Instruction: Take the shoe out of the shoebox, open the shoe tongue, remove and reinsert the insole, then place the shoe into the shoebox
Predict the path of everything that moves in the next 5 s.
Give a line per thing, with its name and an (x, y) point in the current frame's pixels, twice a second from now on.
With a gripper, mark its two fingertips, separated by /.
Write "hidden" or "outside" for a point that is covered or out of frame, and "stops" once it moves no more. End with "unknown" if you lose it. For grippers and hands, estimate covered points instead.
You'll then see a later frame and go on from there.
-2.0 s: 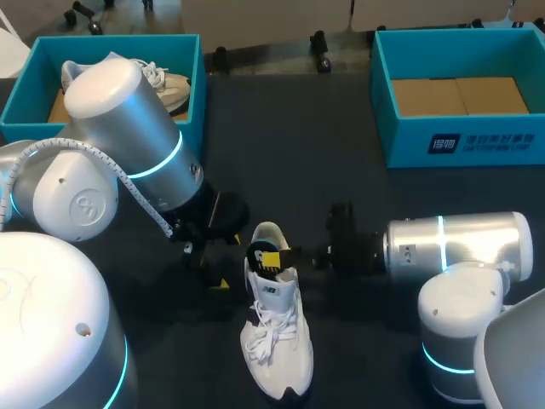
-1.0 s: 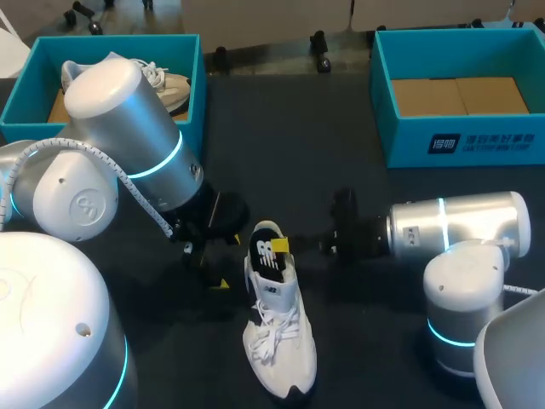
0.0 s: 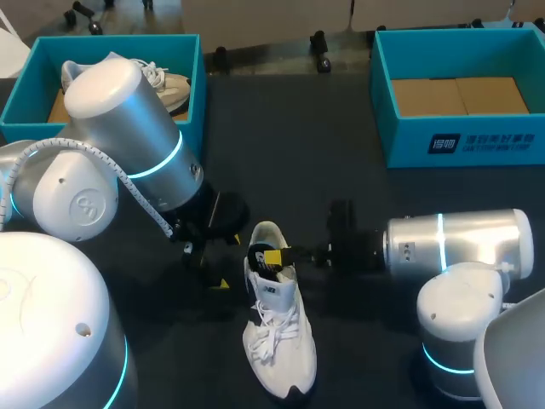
robot's left gripper: (233, 246)/(224, 286) (233, 246)/(224, 286) (233, 246)/(224, 286) (232, 246)/(222, 285) (215, 215)/(197, 251) (196, 187)/(174, 222) (187, 170)/(164, 204) (182, 158)/(156, 192) (180, 148)/(154, 181) (180, 149)/(152, 181) (171, 137)/(143, 167)
robot's right gripper: (266, 259)/(272, 258) (259, 254)/(279, 242) (267, 251)/(288, 238) (283, 250)/(306, 235) (288, 246)/(310, 231) (274, 234)/(303, 220) (264, 235)/(302, 227) (262, 230)/(307, 230) (267, 239)/(285, 238) (275, 242)/(275, 242) (274, 246)/(274, 246)

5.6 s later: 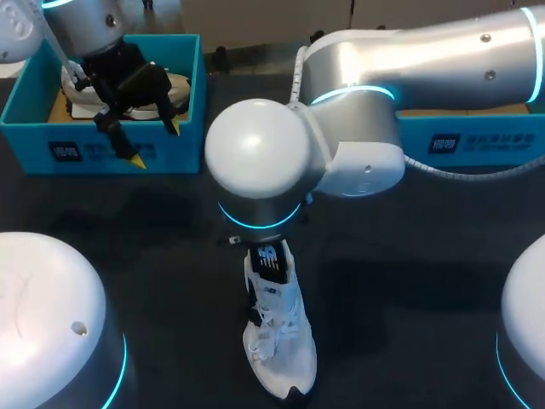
robot's right gripper: (262, 244)/(262, 244) (263, 257)/(263, 257) (269, 262)/(269, 262) (273, 258)/(273, 258) (271, 256)/(271, 256) (272, 252)/(272, 252) (273, 245)/(273, 245) (275, 241)/(275, 241) (278, 247)/(278, 247) (273, 255)/(273, 255) (272, 258)/(272, 258)

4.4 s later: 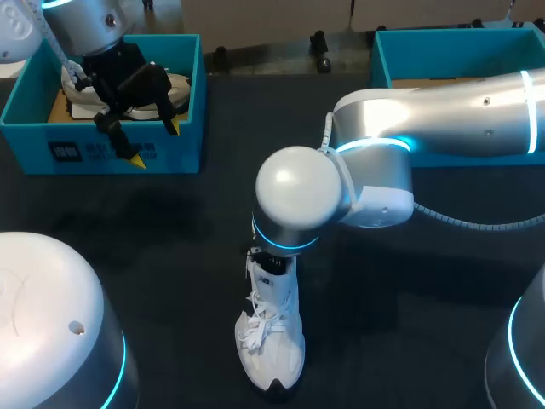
robot's right gripper: (274, 253)/(274, 253) (273, 258)/(273, 258) (272, 256)/(272, 256) (273, 239)/(273, 239) (272, 231)/(272, 231) (273, 236)/(273, 236) (268, 254)/(268, 254) (267, 254)/(267, 254) (271, 253)/(271, 253) (266, 270)/(266, 270) (268, 253)/(268, 253)

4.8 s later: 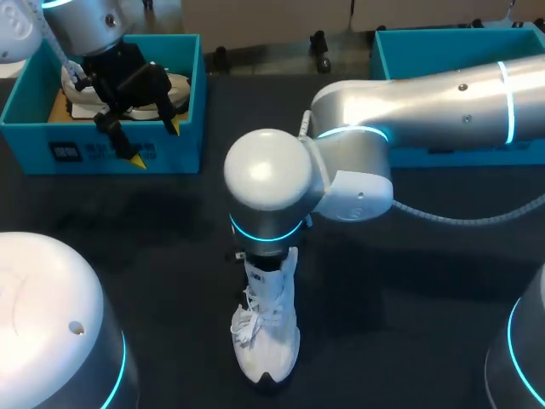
white sneaker: (268, 302) (268, 302) (268, 302) (268, 302) (267, 301) (266, 299) (264, 297) (264, 298) (263, 290) (264, 298) (264, 298)
black insole: (268, 297) (268, 297) (268, 297) (268, 297) (267, 296) (266, 294) (265, 292) (265, 293) (265, 285) (266, 293) (266, 293)
robot's right gripper: (264, 264)/(264, 264) (271, 248)/(271, 248) (274, 241)/(274, 241) (271, 253)/(271, 253) (268, 257)/(268, 257) (271, 241)/(271, 241) (274, 237)/(274, 237) (273, 235)/(273, 235) (278, 234)/(278, 234) (276, 240)/(276, 240) (273, 247)/(273, 247)

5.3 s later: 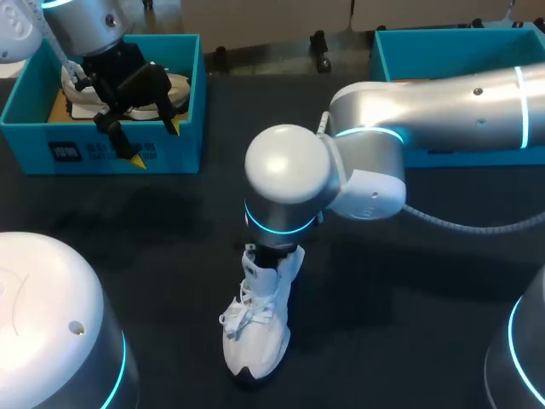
robot's right gripper: (271, 257)/(271, 257) (264, 271)/(264, 271) (270, 249)/(270, 249) (266, 253)/(266, 253) (254, 264)/(269, 263) (240, 262)/(282, 260) (231, 269)/(279, 265) (231, 276)/(280, 269) (230, 286)/(279, 276) (232, 301)/(282, 288) (230, 315)/(272, 302)

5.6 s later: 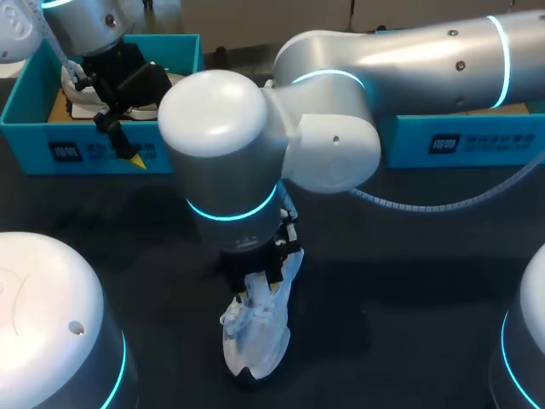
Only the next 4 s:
robot's right gripper: (248, 295)/(267, 289) (251, 279)/(270, 275) (267, 274)/(285, 273) (256, 265)/(275, 263) (262, 266)/(277, 265) (263, 250)/(282, 249) (264, 243)/(308, 229) (268, 249)/(299, 221) (282, 239)/(295, 201)

